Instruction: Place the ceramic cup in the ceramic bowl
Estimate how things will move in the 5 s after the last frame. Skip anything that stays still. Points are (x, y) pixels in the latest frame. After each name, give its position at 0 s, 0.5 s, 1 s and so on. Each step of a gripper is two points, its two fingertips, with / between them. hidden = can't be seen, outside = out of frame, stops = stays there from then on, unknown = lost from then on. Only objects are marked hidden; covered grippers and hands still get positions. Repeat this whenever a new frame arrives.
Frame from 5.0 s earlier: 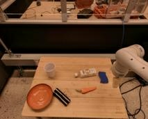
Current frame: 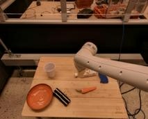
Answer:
robot's right gripper: (79, 75)/(72, 59) (76, 74)/(68, 59) (72, 73)/(64, 59) (70, 72)/(61, 58) (67, 71)/(59, 57) (65, 70)/(56, 56) (64, 70)/(55, 56) (62, 70)/(53, 57) (60, 69)/(51, 57) (60, 69)/(50, 56) (59, 68)/(49, 56)

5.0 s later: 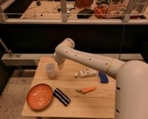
translucent plastic cup: (50, 70) (49, 71) (48, 72) (47, 73) (46, 74) (45, 75) (44, 76) (43, 77) (42, 78) (41, 79) (40, 80)
orange ceramic bowl: (40, 97) (40, 97) (40, 97) (39, 98) (39, 98) (39, 99) (39, 99) (39, 99) stops
robot's right gripper: (59, 68)/(49, 56) (58, 68)/(49, 56) (58, 69)/(48, 58) (58, 70)/(48, 60) (58, 72)/(47, 63) (56, 71)/(48, 64) (53, 69)/(50, 67) (50, 69)/(49, 68) (48, 73)/(46, 72) (45, 77)/(43, 76) (43, 81)/(41, 80)

